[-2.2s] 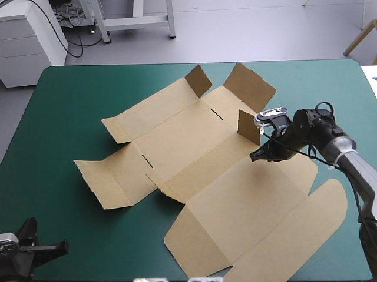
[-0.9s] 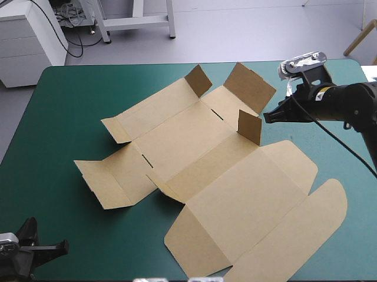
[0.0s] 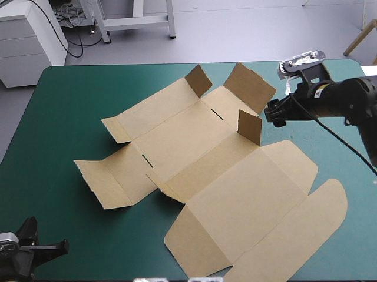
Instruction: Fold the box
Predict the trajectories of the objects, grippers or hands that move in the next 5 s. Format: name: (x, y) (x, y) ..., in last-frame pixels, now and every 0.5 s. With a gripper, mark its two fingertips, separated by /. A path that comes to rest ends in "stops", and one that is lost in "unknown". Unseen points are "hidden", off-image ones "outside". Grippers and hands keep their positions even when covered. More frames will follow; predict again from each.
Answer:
brown cardboard box: (214, 177) (214, 177) (214, 177) (210, 179) (206, 181) (201, 183) (195, 183) (191, 187) stops
right gripper: (274, 124)/(271, 103) (258, 114)/(251, 96) (247, 124)/(240, 112) (238, 125)/(234, 116) (228, 126)/(227, 120) (218, 127)/(220, 124) (198, 128)/(198, 124) (195, 133)/(195, 129) (197, 121)/(192, 112) (201, 110)/(192, 96) (214, 101)/(219, 89)

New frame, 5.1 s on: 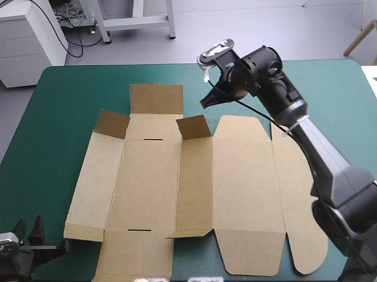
brown cardboard box: (191, 187) (191, 187) (191, 187) (191, 187) (191, 187) (191, 187) (192, 187) (193, 186) (186, 179) (189, 181) (203, 189)
left gripper: (22, 220)/(40, 216) (9, 207)/(45, 202) (12, 164)/(49, 164) (39, 148)/(58, 154) (69, 164)/(68, 170) (89, 184)/(78, 188) (108, 192)/(91, 196) (110, 191)/(100, 193) (101, 166)/(97, 166) (133, 129)/(131, 126) (167, 119)/(166, 114)
right gripper: (217, 99)/(225, 88) (259, 129)/(280, 117) (286, 161)/(317, 154) (298, 180)/(333, 173) (306, 187)/(340, 181) (308, 189)/(343, 184) stops

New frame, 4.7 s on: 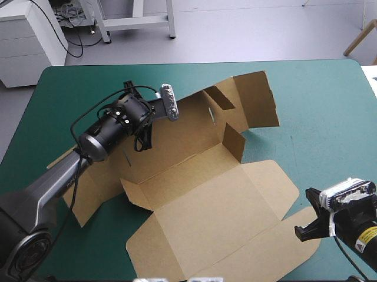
brown cardboard box: (194, 185) (208, 192) (212, 194) (216, 194) (216, 195) (216, 195) (216, 195) (214, 193) (213, 194) (210, 195) (208, 196)
left gripper: (157, 115)/(155, 110) (173, 121)/(172, 116) (181, 126)/(180, 120) (183, 129)/(183, 123) stops
right gripper: (307, 190)/(342, 184) (307, 190)/(342, 184) (307, 190)/(342, 184) (306, 190)/(340, 184) (292, 196)/(322, 184) (285, 178)/(316, 172) (284, 125)/(295, 117) (287, 106)/(284, 85) (287, 102)/(285, 83) (288, 118)/(287, 100) (285, 155)/(283, 134)

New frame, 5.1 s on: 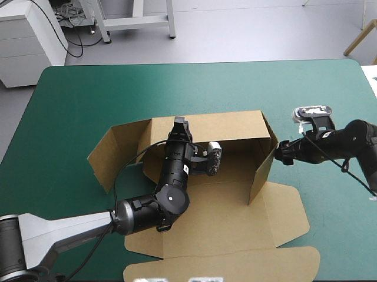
brown cardboard box: (208, 196) (205, 197) (203, 197) (201, 198) (201, 198) (201, 199) (200, 198) (201, 192) (204, 183) (206, 173) (206, 172)
left gripper: (183, 130)/(183, 124) (182, 130)/(182, 124) (181, 130)/(181, 124) (181, 130)/(181, 124) (181, 130)/(181, 124) (181, 131)/(181, 123) (183, 137)/(183, 119) (184, 145)/(185, 115) (176, 136)/(172, 104) (168, 128)/(159, 93) (118, 128)/(108, 106)
right gripper: (285, 164)/(282, 142) (274, 167)/(276, 149) (264, 169)/(269, 156) (252, 166)/(266, 157) (243, 156)/(266, 151) (254, 154)/(261, 151) (255, 151)/(261, 149) (254, 143)/(260, 141) (254, 130)/(259, 128) (253, 118)/(258, 115) (252, 114)/(258, 112)

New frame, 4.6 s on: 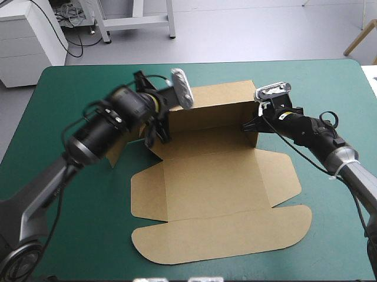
brown cardboard box: (207, 172) (206, 172) (204, 173) (207, 189) (210, 196) stops
left gripper: (166, 126)/(156, 91) (106, 129)/(96, 109) (46, 131)/(37, 127) (44, 127)/(35, 125) (45, 127)/(36, 125) (46, 130)/(37, 127) stops
right gripper: (253, 115)/(258, 113) (252, 114)/(257, 111) (252, 112)/(257, 110) (259, 123)/(265, 122) (260, 132)/(266, 131) (254, 133)/(259, 132) (248, 122)/(246, 103) (263, 113)/(260, 89) (255, 131)/(254, 110) (246, 149)/(249, 131) (250, 152)/(259, 140)

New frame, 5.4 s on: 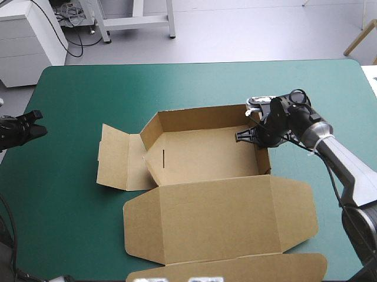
brown cardboard box: (213, 194) (216, 169) (208, 164) (199, 159) (191, 155) (201, 155) (209, 155) (208, 157) (206, 159) (204, 160) (198, 161)
left gripper: (47, 131)/(38, 129) (48, 134)/(38, 132) (63, 129)/(55, 130) (78, 124)/(71, 128) (93, 119)/(88, 127) (120, 116)/(114, 124) (144, 114)/(137, 122) (151, 117)/(139, 125) (154, 117)/(139, 126) (152, 113)/(132, 122) (136, 111)/(126, 115)
right gripper: (257, 144)/(263, 142) (274, 105)/(280, 103) (267, 101)/(273, 99) (260, 97)/(266, 95) (253, 93)/(259, 92) (256, 93)/(262, 91) (257, 93)/(264, 91) (254, 93)/(260, 91) (249, 94)/(256, 92) (245, 95)/(252, 94) (245, 97)/(251, 95)

